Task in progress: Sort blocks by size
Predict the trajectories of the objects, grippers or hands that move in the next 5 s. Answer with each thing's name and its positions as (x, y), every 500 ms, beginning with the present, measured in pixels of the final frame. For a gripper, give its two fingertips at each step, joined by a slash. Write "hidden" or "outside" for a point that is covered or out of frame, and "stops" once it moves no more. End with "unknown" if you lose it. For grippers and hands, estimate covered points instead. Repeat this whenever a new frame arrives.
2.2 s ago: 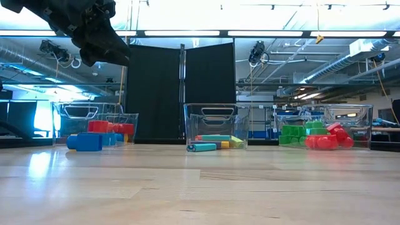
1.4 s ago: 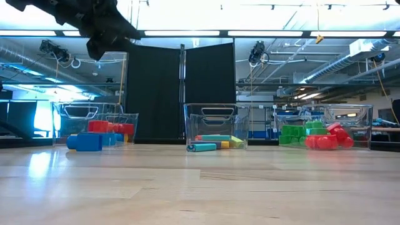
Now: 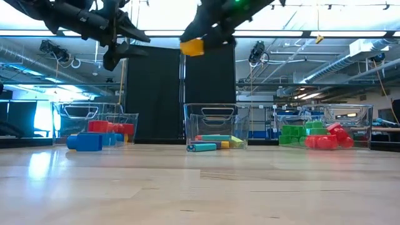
small yellow block: (193, 47) (177, 41) (178, 34) (180, 34) (180, 34) (180, 34) (175, 38) (151, 57) (126, 76) (93, 102) (86, 112)
robot's left gripper: (148, 54)/(150, 40) (159, 40)/(160, 23) (175, 39)/(176, 22) (181, 39)/(181, 21) (182, 37)/(182, 24) (182, 37)/(182, 24) (181, 40)/(182, 28) (170, 60)/(172, 50) (126, 80)/(132, 76) (92, 105)/(99, 103) (83, 115)/(91, 114)
robot's right gripper: (183, 40)/(194, 49) (169, 35)/(178, 39) (172, 27)/(179, 32) (174, 29)/(179, 33) (174, 30)/(179, 33) (176, 32)/(183, 36) (183, 32)/(192, 33) (222, 59)/(232, 59) (234, 81)/(245, 82) (216, 72)/(229, 76) (213, 69)/(228, 76)

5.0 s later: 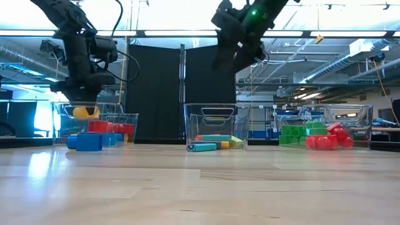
small yellow block: (86, 112) (80, 121) (75, 130) (70, 139) stops
robot's left gripper: (83, 115)/(91, 114) (83, 115)/(94, 114) (98, 100)/(108, 99) (113, 84)/(122, 80) (141, 56)/(148, 45) (165, 34)/(170, 17) (177, 28)/(181, 7) (182, 22)/(187, 0) (183, 20)/outside (184, 19)/outside (185, 19)/(187, 2)
robot's right gripper: (213, 69)/(228, 76) (213, 67)/(228, 75) (217, 71)/(235, 80) (259, 88)/(278, 89) (316, 96)/(332, 100) (395, 94)/outside outside outside outside outside (368, 117)/(371, 122)

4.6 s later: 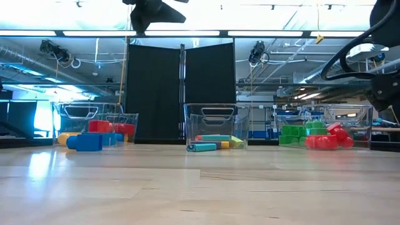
green block: hidden (356, 89) (299, 49) (316, 92) (313, 121) (314, 131) stops
robot's left gripper: (184, 18)/outside (185, 21)/(188, 3) (172, 30)/(173, 16) (146, 29)/(145, 19) (138, 32)/(138, 23) (137, 34)/(139, 26) (136, 31)/(138, 22) (123, 40)/(127, 31) (37, 57)/(22, 46) outside outside
robot's right gripper: outside (338, 95)/(344, 102) (288, 53)/(296, 57) (302, 97)/(311, 99) (302, 121)/(318, 124) (299, 108)/(314, 113) (302, 66)/(311, 75) (307, 50)/(310, 59) (309, 60)/(311, 68) (307, 68)/(308, 75) (300, 63)/(301, 71)

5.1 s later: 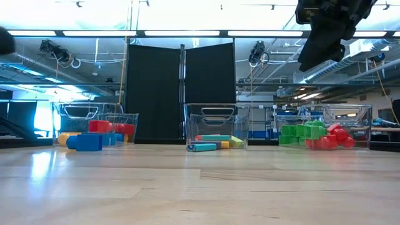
long thin yellow block: hidden hidden hidden (24, 79) (106, 63) (192, 75) (214, 108) (216, 133) (216, 136) hidden hidden
robot's left gripper: outside outside outside outside (125, 57)/(123, 54) (197, 67)/(198, 66) (218, 120)/(220, 119) (214, 128)/(218, 128) (215, 103)/(220, 102) (197, 83)/(206, 83) (196, 72)/(204, 74)
robot's right gripper: (300, 63)/(301, 71) (299, 62)/(300, 70) (299, 62)/(300, 70) (298, 62)/(299, 70) (295, 60)/(297, 68) (290, 59)/(293, 67) (287, 57)/(291, 65) (284, 59)/(288, 67) (283, 60)/(288, 68) (283, 61)/(288, 68) (286, 60)/(289, 67)

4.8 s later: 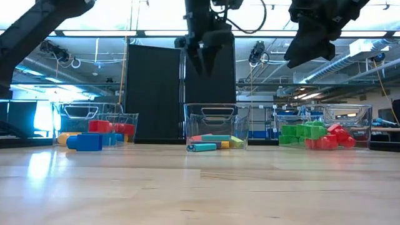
long thin teal block: (202, 148) (202, 148) (202, 148) (202, 148) (202, 148) (207, 148) (223, 148) (249, 136) (254, 102) (240, 97) (226, 119)
robot's left gripper: (199, 74)/(207, 75) (174, 88)/(182, 95) (172, 118)/(186, 121) (196, 128)/(206, 130) (191, 138)/(204, 140) (198, 152)/(212, 152) (210, 155)/(217, 153) (236, 144)/(244, 138) (237, 107)/(244, 102) (219, 90)/(222, 87) (214, 115)/(217, 112)

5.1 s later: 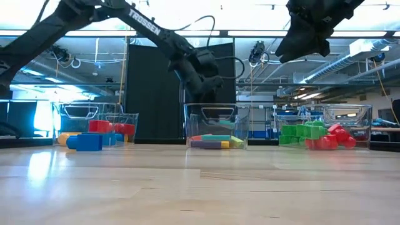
long thin teal block: (223, 124) (223, 129) (223, 133) stops
robot's left gripper: (214, 121)/(217, 118) (214, 125)/(218, 121) (220, 113)/(227, 110) (231, 84)/(238, 77) (250, 61)/(259, 50) (270, 38)/(282, 23) (251, 21)/(264, 7) (177, 21)/outside (123, 6)/outside (117, 8)/outside (119, 9)/outside
robot's right gripper: (276, 56)/(281, 63) (274, 57)/(280, 64) (274, 57)/(280, 64) (276, 57)/(281, 64) (306, 54)/(309, 62) (321, 44)/(321, 50) (315, 44)/(316, 48) (296, 51)/(299, 55) (291, 87)/(300, 89) (333, 115)/(334, 108) outside

